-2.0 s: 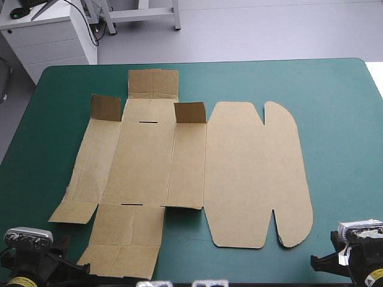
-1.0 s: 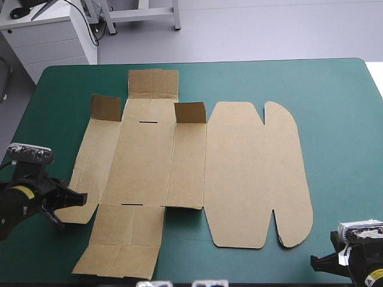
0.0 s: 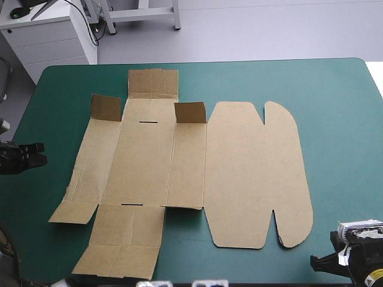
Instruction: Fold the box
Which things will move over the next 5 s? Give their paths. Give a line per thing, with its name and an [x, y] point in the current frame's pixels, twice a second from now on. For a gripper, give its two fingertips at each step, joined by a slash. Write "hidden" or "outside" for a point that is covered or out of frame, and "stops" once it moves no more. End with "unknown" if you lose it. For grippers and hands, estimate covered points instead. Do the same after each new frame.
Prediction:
left gripper: [47, 158]/[45, 162] [53, 171]/[47, 177] [74, 172]/[67, 179] [80, 172]/[74, 179] [82, 173]/[78, 178] [84, 173]/[79, 178] [91, 169]/[81, 178] [88, 165]/[75, 176] [86, 165]/[72, 175] [95, 165]/[84, 171] [105, 163]/[97, 168]

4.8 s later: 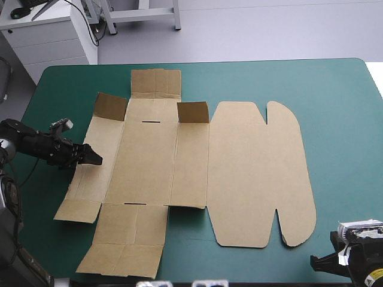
brown cardboard box: [190, 172] [196, 172] [199, 176] [199, 170] [205, 166] [220, 180] [228, 190] [232, 197] stops
left gripper: [102, 161]/[93, 167] [109, 165]/[104, 170] [113, 166]/[111, 169] [119, 140]/[116, 144] [139, 120]/[135, 122] [175, 125]/[174, 122] [197, 129]/[197, 123] [209, 132]/[209, 126] [213, 135]/[213, 129] stops
right gripper: [332, 233]/[336, 233] [331, 233]/[335, 233] [331, 233]/[335, 233] [331, 233]/[335, 233] [331, 233]/[335, 233] [331, 233]/[335, 233] [334, 222]/[339, 222] [340, 204]/[344, 204] [327, 159]/[331, 157] [312, 123]/[315, 120] [312, 128]/[312, 125]

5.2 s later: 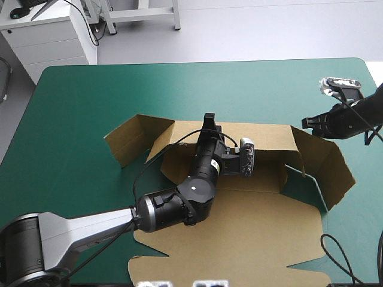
brown cardboard box: [230, 200] [224, 200] [222, 199] [222, 199] [223, 199] [222, 199] [222, 197] [223, 196] stops
left gripper: [210, 136]/[210, 130] [210, 136]/[210, 130] [215, 134]/[215, 128] [215, 134]/[215, 128] [215, 134]/[215, 128] [215, 134]/[215, 128] [217, 134]/[217, 127] [219, 136]/[219, 123] [221, 139]/[223, 121] [227, 140]/[233, 121] [189, 98]/[197, 84]
right gripper: [312, 133]/[312, 130] [298, 151]/[299, 148] [289, 172]/[290, 168] [291, 169]/[292, 166] [287, 175]/[289, 172] [280, 162]/[283, 159] [283, 152]/[287, 148] [283, 149]/[288, 145] [283, 143]/[291, 141] stops

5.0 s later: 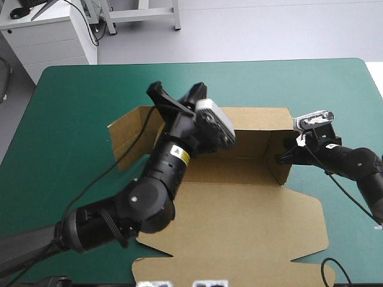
brown cardboard box: [223, 193] [220, 193] [215, 196] [212, 198] [214, 197] [214, 197] [214, 197] [219, 203] [232, 196] [230, 176] [215, 152]
left gripper: [194, 99]/[202, 84] [96, 75]/[118, 81] [66, 97]/[90, 101] [41, 116]/[67, 118] [41, 116]/[67, 119] [41, 117]/[67, 119] [42, 118]/[67, 120] [42, 119]/[68, 122] [41, 117]/[62, 118] [59, 108]/[72, 109] [90, 96]/[95, 99]
right gripper: [283, 142]/[290, 141] [280, 139]/[287, 138] [269, 138]/[276, 137] [259, 135]/[267, 134] [258, 125]/[266, 124] [260, 119]/[267, 118] [254, 135]/[264, 133] [253, 143]/[263, 141] [271, 133]/[279, 130] [283, 115]/[290, 113] [283, 98]/[290, 97]

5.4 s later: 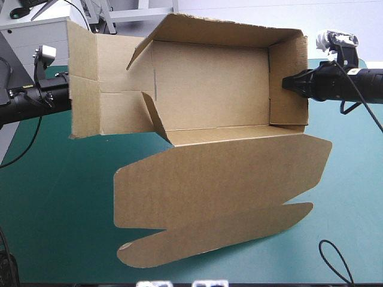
brown cardboard box: [202, 133] [191, 141] [181, 150] [179, 151] [179, 150] [173, 152] [165, 156] [158, 160] [159, 162] [171, 176] [180, 192]
left gripper: [115, 87]/[114, 90] [113, 89]/[112, 94] [112, 92]/[111, 97] [114, 94]/[113, 99] [117, 96]/[116, 101] [110, 103]/[108, 108] [101, 111]/[97, 115] [92, 118]/[87, 123] [90, 119]/[81, 122] [109, 121]/[95, 121] [126, 129]/[116, 127]
right gripper: [283, 84]/[290, 84] [259, 82]/[266, 82] [235, 79]/[242, 79] [230, 78]/[237, 78] [229, 78]/[236, 78] [219, 79]/[226, 79] [207, 81]/[214, 80] [194, 83]/[201, 82] [197, 89]/[204, 87] [214, 103]/[221, 101] [227, 121]/[234, 119]

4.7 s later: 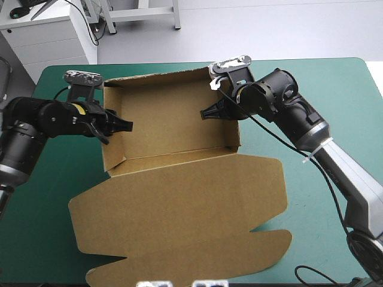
brown cardboard box: [177, 183] [181, 194] [182, 194] [186, 196] [192, 199] [197, 201] [199, 203] [193, 207] [184, 212] [188, 211] [191, 210]
left gripper: [120, 122]/[104, 121] [128, 130]/[119, 129] [129, 131]/[120, 129] [133, 132]/[123, 131] [140, 136]/[129, 134] [145, 139]/[136, 138] [148, 142]/[139, 141] [146, 148]/[137, 147] [141, 155]/[133, 154] [145, 156]/[137, 155] [148, 154]/[140, 153]
right gripper: [221, 109]/[229, 108] [228, 124]/[235, 123] [228, 125]/[236, 123] [231, 127]/[238, 125] [237, 132]/[244, 130] [241, 135]/[248, 133] [242, 139]/[250, 138] [237, 147]/[244, 146] [228, 157]/[235, 156] [233, 156]/[239, 155] [234, 154]/[241, 152]

